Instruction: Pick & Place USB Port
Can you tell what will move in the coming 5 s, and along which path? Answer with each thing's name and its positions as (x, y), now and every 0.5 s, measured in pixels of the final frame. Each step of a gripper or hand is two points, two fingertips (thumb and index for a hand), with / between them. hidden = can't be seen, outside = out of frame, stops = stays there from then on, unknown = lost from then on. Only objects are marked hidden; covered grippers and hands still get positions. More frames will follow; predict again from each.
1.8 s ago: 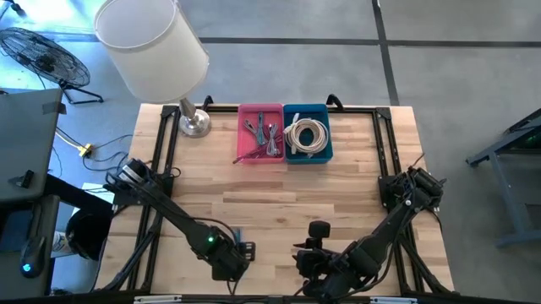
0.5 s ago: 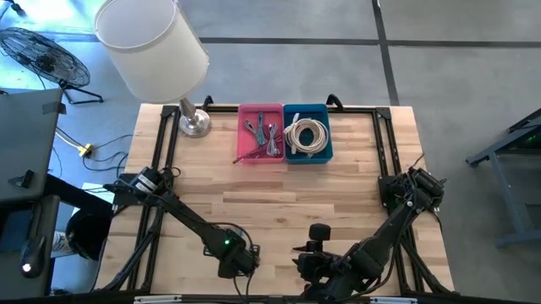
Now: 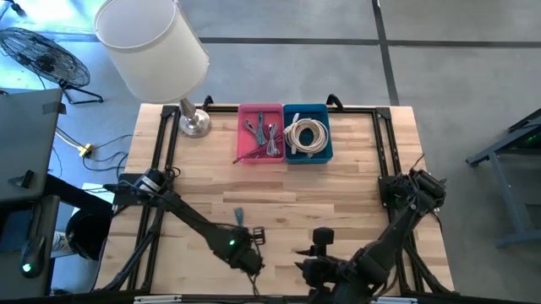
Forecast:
blue bundled USB cable: (240, 226) (252, 194) hidden hidden (270, 136) (270, 137) hidden hidden (270, 137) stops
robot's left gripper: (242, 235)/(240, 235) (254, 200)/(253, 200) (253, 155)/(251, 155) (262, 136)/(260, 136) (267, 128)/(266, 129) (274, 122)/(268, 128) (251, 138)/(246, 146) (247, 162)/(247, 162) (240, 169)/(240, 169) (202, 137)/(202, 137) (185, 134)/(185, 134)
robot's right gripper: (296, 262)/(297, 253) (305, 271)/(306, 262) (318, 278)/(318, 269) (322, 260)/(324, 251) (321, 257)/(323, 249) (321, 258)/(323, 250) (321, 257)/(323, 249) (310, 245)/(310, 242) (320, 216)/(320, 216) (371, 140)/(371, 140) (378, 135)/(378, 135)

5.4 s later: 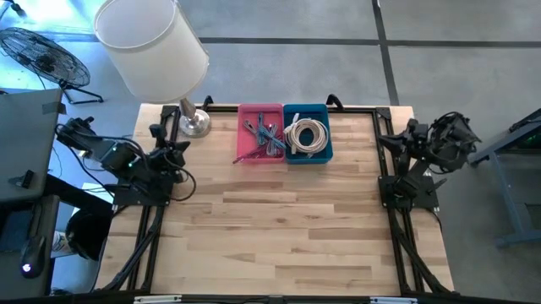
robot's left gripper: (190, 141)/(190, 141) (203, 152)/(203, 152) (212, 165)/(212, 165) (216, 165)/(216, 165) (230, 165)/(230, 165) (229, 166)/(229, 166) (229, 166)/(229, 166) stops
robot's right gripper: (376, 138)/(376, 138) (365, 161)/(365, 161) (359, 171)/(359, 171) (348, 177)/(348, 177) (337, 170)/(337, 170) (335, 168)/(335, 168) (335, 172)/(335, 172) (334, 172)/(334, 172) (334, 173)/(334, 173) (338, 172)/(338, 172) (342, 170)/(342, 170)

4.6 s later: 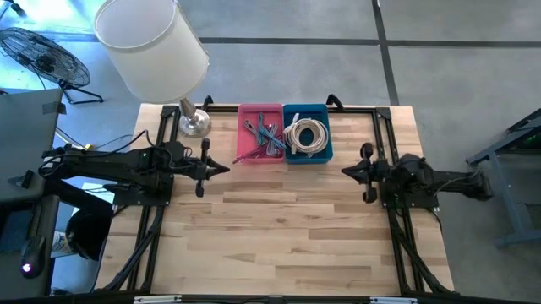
robot's left gripper: (230, 170)/(230, 170) (230, 171)/(230, 171) (213, 179)/(213, 179) (193, 183)/(193, 183) (205, 181)/(205, 181) (215, 173)/(215, 173) (216, 178)/(216, 178) (215, 183)/(215, 183) stops

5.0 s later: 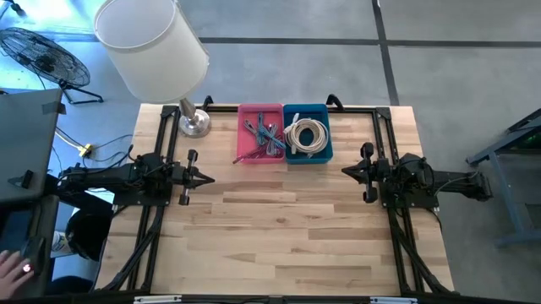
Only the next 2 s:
human hand: (7, 252)/(19, 253) (25, 247)/(44, 250) stops

